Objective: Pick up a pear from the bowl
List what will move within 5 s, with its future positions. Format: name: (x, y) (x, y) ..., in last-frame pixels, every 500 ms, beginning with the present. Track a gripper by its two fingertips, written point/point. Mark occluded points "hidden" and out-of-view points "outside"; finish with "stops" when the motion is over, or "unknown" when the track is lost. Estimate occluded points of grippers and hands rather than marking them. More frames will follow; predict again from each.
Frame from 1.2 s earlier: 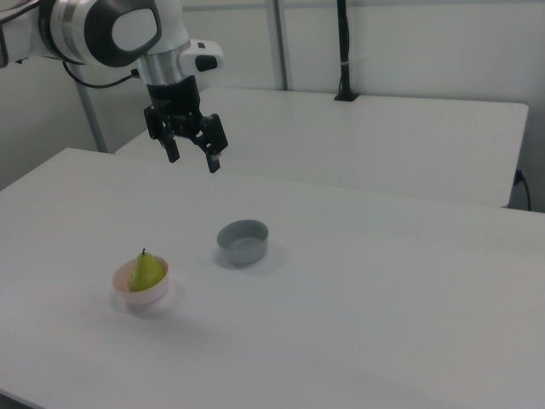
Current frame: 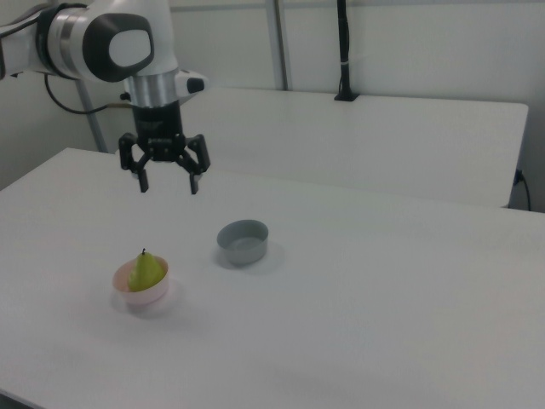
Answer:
green pear: (146, 274) (146, 274) (146, 274) (146, 274) (145, 266) (174, 242) (214, 212) (246, 245) (277, 282) (301, 310) (302, 310)
gripper: (194, 193)/(149, 191) (154, 240)/(117, 235) (154, 265)/(120, 260) (157, 272)/(134, 269) (155, 269)/(133, 266) (159, 235)/(137, 233) (224, 201)/(197, 201) (297, 250)/(267, 248) (317, 289)/(290, 286) (314, 306)/(288, 301) (322, 306)/(281, 297)

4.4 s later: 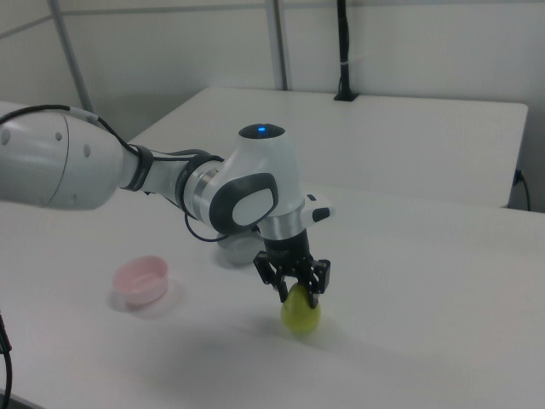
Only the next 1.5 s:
gripper: (314, 306)/(288, 301) (319, 308)/(282, 301) (324, 288)/(283, 280) (276, 216)/(236, 206)

